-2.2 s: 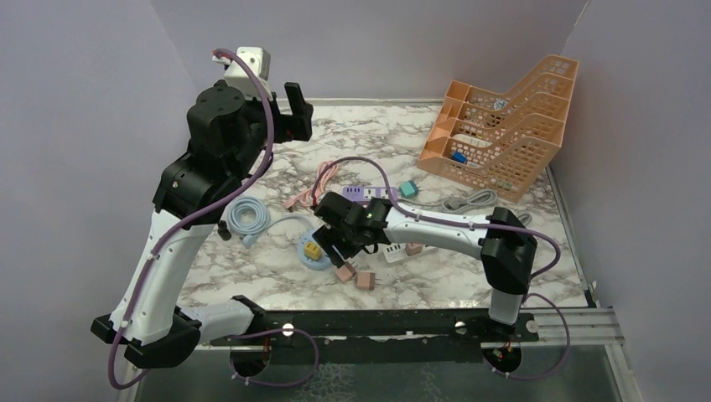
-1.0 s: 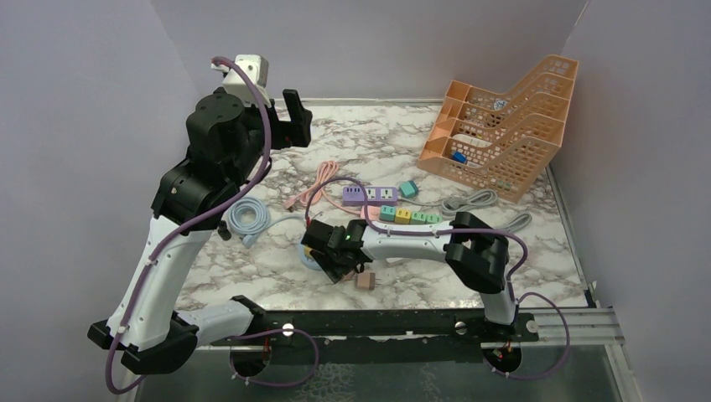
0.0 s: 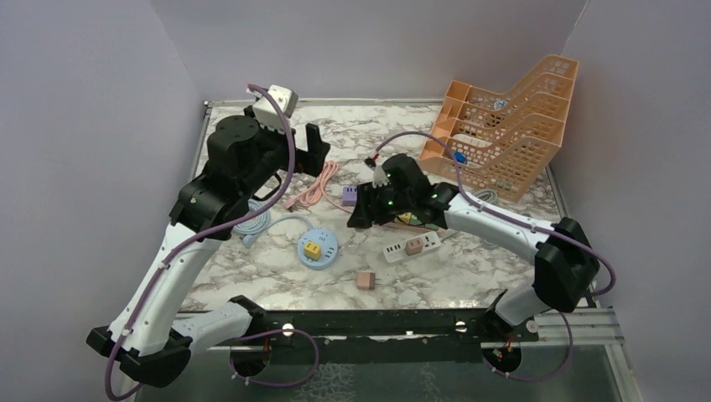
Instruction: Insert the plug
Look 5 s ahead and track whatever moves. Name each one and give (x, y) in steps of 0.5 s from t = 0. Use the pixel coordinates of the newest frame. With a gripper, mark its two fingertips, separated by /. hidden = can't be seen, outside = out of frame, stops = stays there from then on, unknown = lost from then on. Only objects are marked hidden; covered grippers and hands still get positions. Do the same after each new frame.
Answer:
pink plug adapter: hidden (367, 195) (364, 195) (362, 195) (355, 194) (355, 197) (355, 200) (342, 213) (321, 228) stops
robot's left gripper: (291, 131)/(329, 144) (337, 172)/(359, 198) (357, 178)/(367, 205) (362, 187)/(366, 202) (351, 192)/(358, 205) (353, 196)/(360, 208) (347, 192)/(359, 210) (302, 135)/(337, 153) (294, 112)/(333, 131) (253, 113)/(298, 121) (246, 114)/(292, 119)
robot's right gripper: (350, 223)/(362, 219) (357, 188)/(364, 190) (356, 185)/(360, 191) (355, 187)/(362, 192) (357, 192)/(370, 193) (354, 198)/(363, 198) (354, 201)/(360, 199) (344, 215)/(350, 210) (322, 233)/(326, 227) stops

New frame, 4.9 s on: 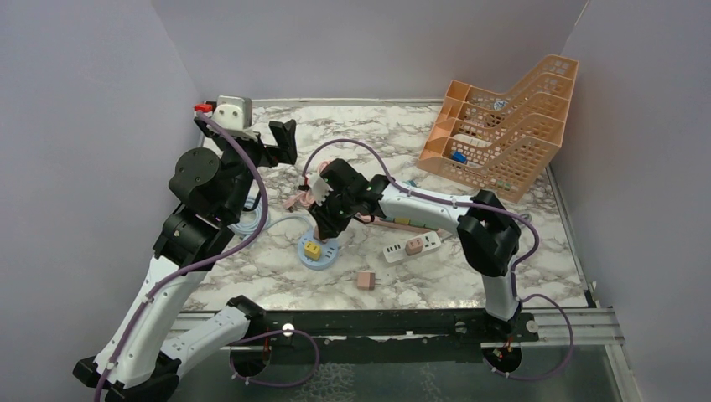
robot's left gripper: (247, 114)/(293, 120) (245, 114)/(291, 119) (232, 114)/(279, 115) (225, 110)/(274, 110) (223, 110)/(272, 109) (222, 109)/(271, 109) (213, 105)/(264, 103) stops
robot's right gripper: (321, 237)/(325, 230) (323, 235)/(327, 229) (322, 237)/(326, 230) (321, 238)/(325, 231) (322, 239)/(326, 231) (325, 240)/(333, 228) (321, 236)/(330, 223) (310, 242)/(318, 229) (311, 251)/(316, 243) (310, 250)/(314, 242) (312, 256)/(316, 248)

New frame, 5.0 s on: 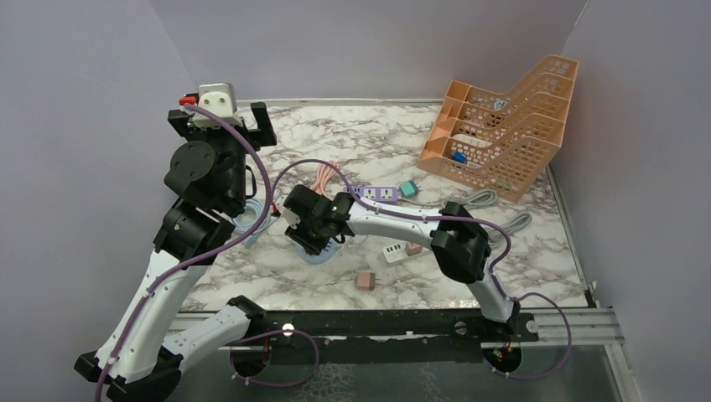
pink plug adapter: (366, 281) (366, 281) (366, 281) (366, 281) hidden hidden hidden hidden hidden (350, 192) (354, 201)
robot's left gripper: (211, 106)/(261, 102) (218, 110)/(267, 107) (248, 127)/(292, 128) (275, 165)/(311, 165) (276, 167)/(312, 165) (284, 172)/(318, 170) (319, 190)/(343, 195) (337, 177)/(354, 185) (340, 175)/(344, 177) (348, 190)/(351, 195) (354, 201)/(356, 209)
robot's right gripper: (312, 256)/(316, 248) (301, 250)/(313, 235) (350, 265)/(363, 245) (362, 284)/(370, 262) (362, 281)/(366, 268) (340, 228)/(352, 220) (348, 177)/(362, 178) (341, 174)/(354, 178) (333, 169)/(353, 175) (345, 179)/(366, 181) (351, 193)/(362, 194)

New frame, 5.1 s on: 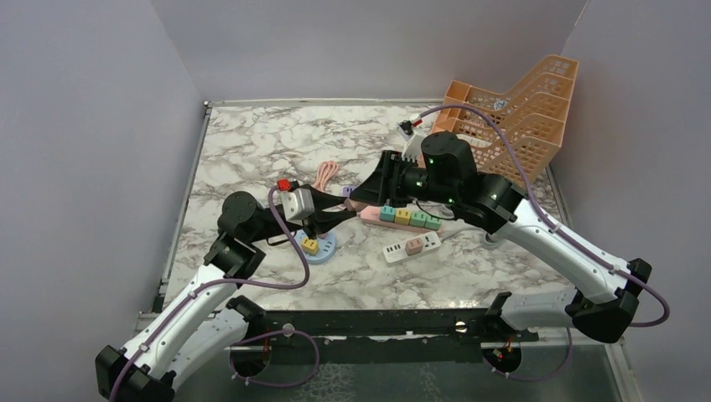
pink plug adapter: (354, 203) (359, 191) hidden hidden hidden hidden hidden hidden hidden hidden (378, 190)
robot's left gripper: (354, 202)/(356, 209) (332, 177)/(353, 202) (303, 198)/(333, 202) (297, 201)/(329, 205) (298, 201)/(330, 206) (297, 201)/(329, 205) (295, 199)/(327, 203) (293, 198)/(326, 202) (289, 193)/(322, 196) stops
robot's right gripper: (352, 195)/(363, 195) (356, 182)/(369, 180) (358, 185)/(371, 181) (366, 184)/(379, 181) (364, 187)/(377, 184) (364, 188)/(377, 185) (364, 191)/(377, 191) (364, 192)/(377, 191) (364, 192)/(381, 192) (395, 166)/(416, 171) (408, 180)/(428, 188)

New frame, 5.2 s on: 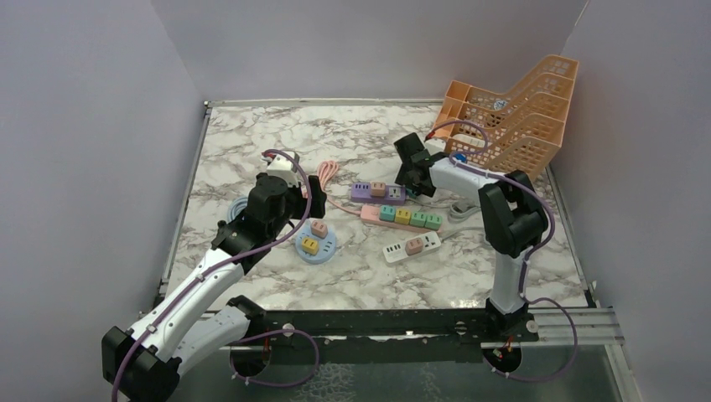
teal plug adapter: (411, 191) (411, 182) (398, 184) (384, 195) (381, 196) (381, 188) (377, 174) (374, 171) (377, 170) (389, 172) (402, 179)
robot's left gripper: (291, 191)/(325, 194) (294, 189)/(327, 191) (323, 185)/(350, 183) (363, 191)/(379, 184) (374, 197)/(381, 193) (372, 189)/(377, 188) (371, 175)/(374, 179) (369, 172)/(372, 176) (331, 170)/(353, 174) (298, 193)/(330, 193) (297, 194)/(330, 197)
robot's right gripper: (406, 182)/(425, 190) (410, 182)/(422, 185) (392, 179)/(402, 174) (379, 203)/(382, 190) (372, 204)/(374, 190) (373, 203)/(380, 181) (379, 182)/(382, 171) (375, 175)/(374, 171) (372, 155)/(376, 147) (396, 178)/(400, 171) (403, 182)/(406, 175)

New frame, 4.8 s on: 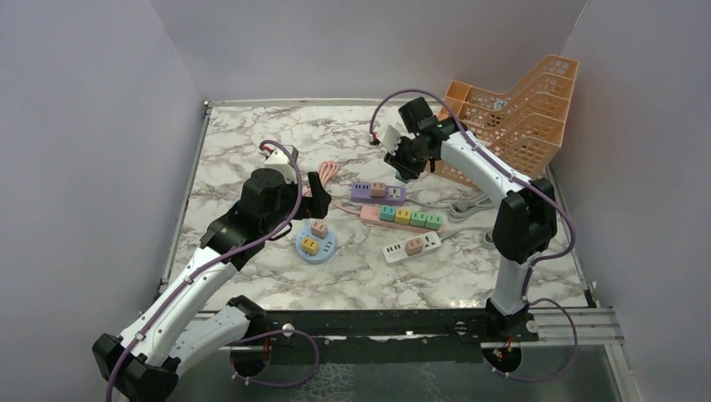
robot's left gripper: (297, 194)/(330, 196) (295, 190)/(329, 195) (288, 178)/(323, 183) (288, 178)/(324, 184) (288, 177)/(324, 182) (288, 176)/(323, 182) (287, 176)/(322, 181) (285, 175)/(321, 180) (284, 175)/(320, 180) (286, 175)/(322, 178) (277, 176)/(313, 177)
robot's right gripper: (403, 177)/(406, 169) (402, 183)/(404, 176) (394, 191)/(395, 183) (397, 184)/(398, 176) (401, 192)/(402, 184) (399, 190)/(400, 183) (398, 191)/(399, 184) (397, 192)/(397, 184) (397, 193)/(398, 186) (390, 187)/(397, 168) (413, 167)/(434, 153)

